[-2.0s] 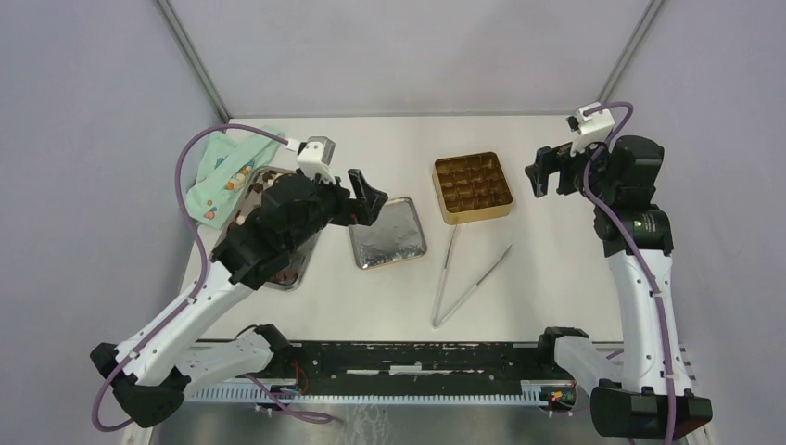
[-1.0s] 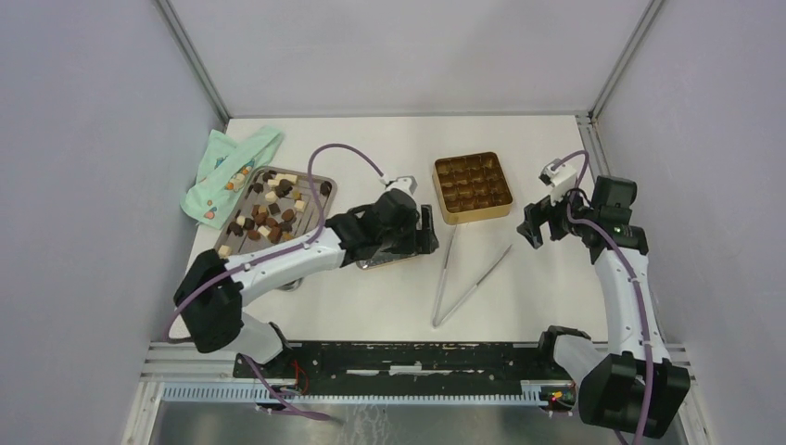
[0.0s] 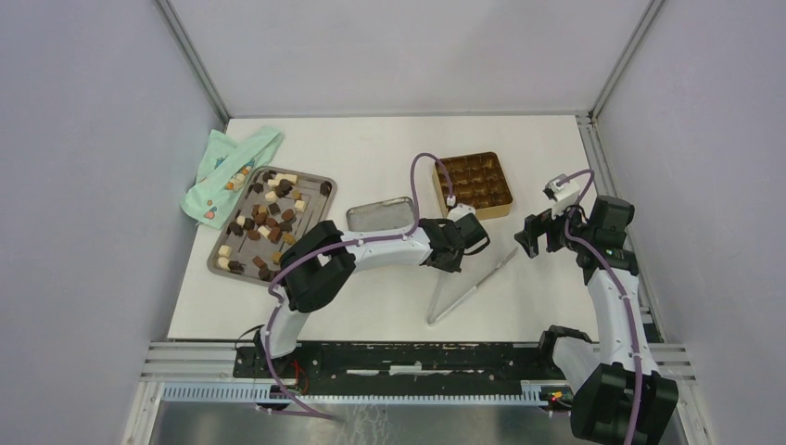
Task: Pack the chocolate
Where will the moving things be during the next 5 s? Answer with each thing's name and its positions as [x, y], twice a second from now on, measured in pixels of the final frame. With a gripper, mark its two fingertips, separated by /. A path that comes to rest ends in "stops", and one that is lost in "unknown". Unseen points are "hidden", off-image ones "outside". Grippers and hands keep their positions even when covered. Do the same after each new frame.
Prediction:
metal tongs with white handle: [465, 279] [463, 260] [457, 233] [456, 204] [467, 190] [476, 187] [485, 185] [487, 166] [488, 154] [486, 156] [483, 160]
robot's left gripper: [447, 264]/[447, 264] [444, 263]/[444, 263] [440, 231]/[440, 231] [458, 202]/[458, 202] [474, 197]/[474, 197] [484, 191]/[484, 191] [486, 187]/[486, 187] [432, 175]/[445, 194] [442, 188]/[448, 217] [470, 202]/[471, 235] [482, 194]/[482, 226]
robot's right gripper: [516, 234]/[544, 218] [517, 232]/[544, 214] [525, 174]/[553, 144] [508, 178]/[521, 160] [491, 180]/[496, 157] [478, 169]/[480, 158] [477, 159]/[477, 159] [485, 127]/[485, 127] [483, 124]/[483, 124] [481, 126]/[481, 126] [477, 129]/[477, 129]

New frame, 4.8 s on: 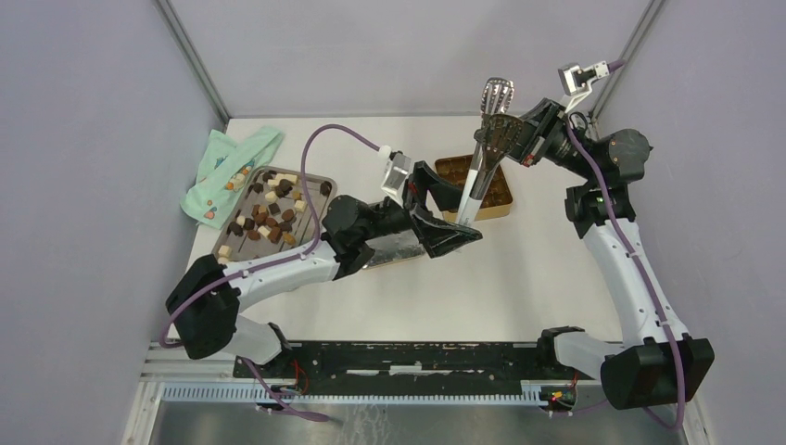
metal tongs with white handle: [484, 160] [483, 161] [481, 162] [480, 162] [481, 162] [481, 161] [481, 160] [473, 155] [468, 150] [469, 149] [475, 151]
robot's left gripper: [481, 198]/[482, 231] [487, 190]/[486, 221] [490, 186]/[488, 212] [490, 185]/[488, 210] [489, 184]/[488, 205] [488, 183]/[487, 200] [486, 181]/[485, 201] [484, 179]/[485, 196] [457, 166]/[459, 176] [471, 172]/[474, 180] [479, 174]/[482, 181]
robot's right gripper: [477, 129]/[477, 129] [475, 131]/[475, 131] [475, 132]/[475, 132] [475, 131]/[475, 131] [475, 131]/[475, 131] [475, 130]/[475, 130] [476, 129]/[476, 129] [477, 130]/[477, 129] [495, 143]/[500, 126] [476, 160]/[478, 142] [466, 153]/[469, 142]

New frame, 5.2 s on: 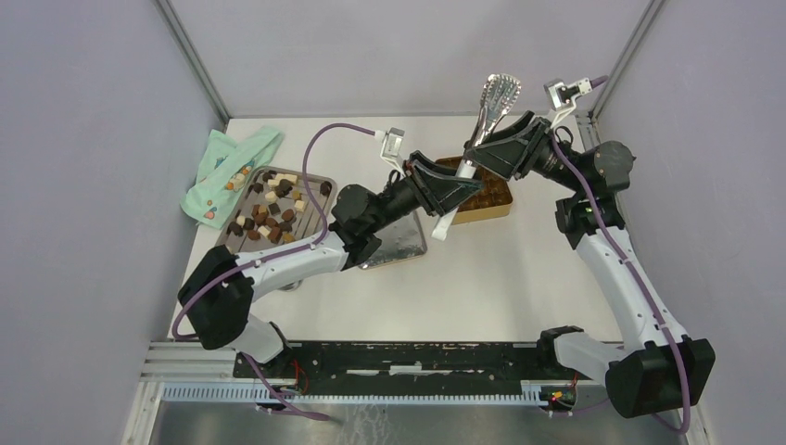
metal tongs with white handle: [476, 151] [474, 152] [473, 152] [473, 152] [473, 153] [473, 154] [469, 152] [454, 148] [393, 152] [337, 182] [301, 209]
robot's left gripper: [481, 175]/[484, 182] [483, 174]/[485, 182] [482, 174]/[485, 182] [479, 173]/[482, 179] [479, 174]/[480, 177] [477, 174]/[479, 178] [475, 174]/[477, 177] [466, 168]/[467, 169] [399, 172]/[407, 166] [335, 198]/[346, 189] [296, 217]/[310, 211]
robot's right gripper: [465, 149]/[466, 141] [464, 146]/[464, 145] [463, 145]/[463, 144] [463, 146]/[463, 144] [463, 146]/[463, 144] [464, 147]/[464, 143] [469, 148]/[470, 142] [476, 152]/[479, 141] [490, 166]/[504, 149] [494, 191]/[517, 172] [493, 209]/[516, 191]

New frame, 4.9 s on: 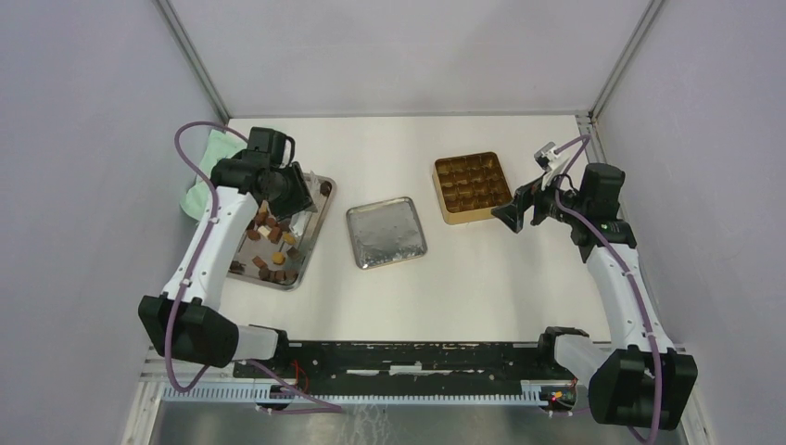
metal tongs with white handle: [302, 208] [295, 210] [290, 209] [291, 209] [291, 209] [292, 210] [292, 210] [292, 210] [292, 206] [322, 192] [398, 185]
dark chocolate piece: hidden hidden [298, 215] [298, 215] [298, 215] [298, 215] [298, 215] [298, 214] [301, 203] [336, 167] [426, 153]
robot's left gripper: [301, 216]/[315, 209] [282, 215]/[296, 210] [285, 210]/[300, 207] [286, 208]/[301, 205] [288, 211]/[301, 208] [289, 214]/[301, 211] [289, 213]/[300, 211] [290, 212]/[300, 210] [287, 208]/[297, 206] [324, 200]/[332, 197] [402, 196]/[409, 195]
robot's right gripper: [493, 209]/[516, 190] [492, 211]/[515, 193] [492, 212]/[515, 194] [492, 212]/[515, 194] [492, 213]/[515, 195] [492, 213]/[515, 195] [493, 213]/[515, 195] [493, 213]/[515, 195] [493, 213]/[515, 195] [498, 211]/[522, 194] [519, 208]/[547, 198]

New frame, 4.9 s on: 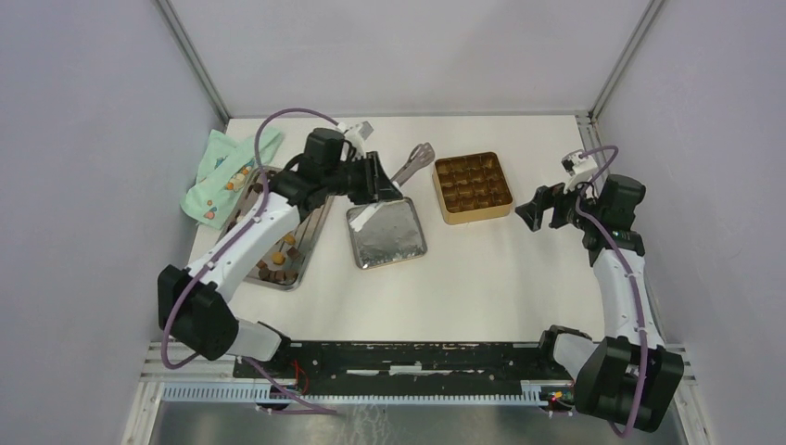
metal tongs with white handle: [394, 186] [427, 178] [426, 186] [426, 187] [426, 187] [426, 185] [426, 184] [400, 191] [352, 206] [304, 221] [291, 225]
dark chocolate piece: [422, 154] [448, 152] [443, 163] stops
robot's left gripper: [393, 197]/[401, 196] [425, 190]/[434, 190] [422, 194]/[431, 195] [421, 194]/[430, 195] [421, 194]/[430, 196] [421, 192]/[431, 194] [422, 191]/[432, 192] [407, 187]/[417, 188] [312, 197]/[322, 194] [291, 219]/[302, 217] [287, 228]/[298, 226]

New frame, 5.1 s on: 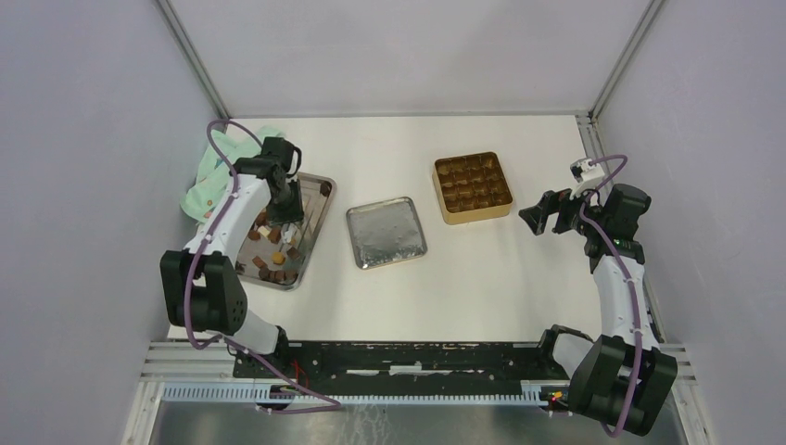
metal tongs with white handle: [291, 225] [291, 222] [292, 220] [292, 218] [293, 218] [331, 205] [380, 190] [430, 174] [443, 176] stops
brown chocolate piece: hidden hidden hidden hidden [308, 215] [346, 198] [396, 175] [445, 152] [458, 158] [457, 164] [456, 167]
robot's left gripper: [288, 229]/[299, 227] [287, 225]/[300, 223] [288, 224]/[300, 223] [289, 223]/[300, 222] [288, 220]/[299, 219] [342, 201]/[351, 199] [420, 191]/[429, 189] [438, 179]/[448, 179] [437, 190]/[447, 190] stops

